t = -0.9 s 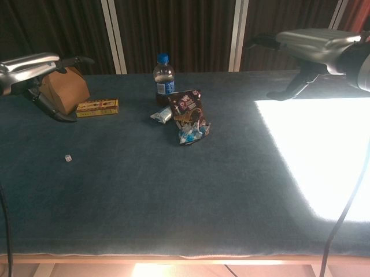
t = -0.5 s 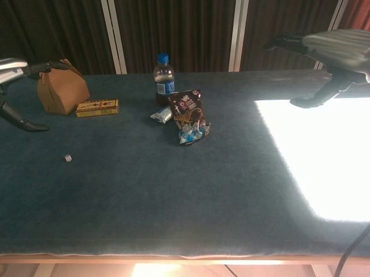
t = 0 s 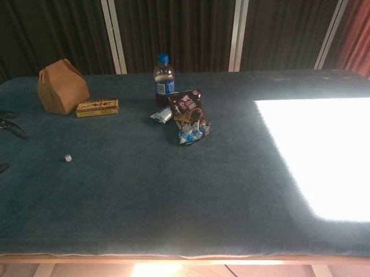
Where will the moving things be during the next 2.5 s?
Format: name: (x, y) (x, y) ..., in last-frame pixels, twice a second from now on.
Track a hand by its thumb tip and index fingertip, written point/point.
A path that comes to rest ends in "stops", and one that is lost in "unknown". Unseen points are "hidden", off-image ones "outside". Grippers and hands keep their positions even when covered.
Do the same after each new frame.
small white die: (68, 158) (68, 158) (68, 158) (69, 158) (69, 159) (69, 134)
left robot hand: (9, 165)/(27, 138) (36, 166)/(50, 146) (53, 170)/(66, 152) (57, 173)/(70, 155) (57, 175)/(70, 158) (62, 188)/(77, 167)

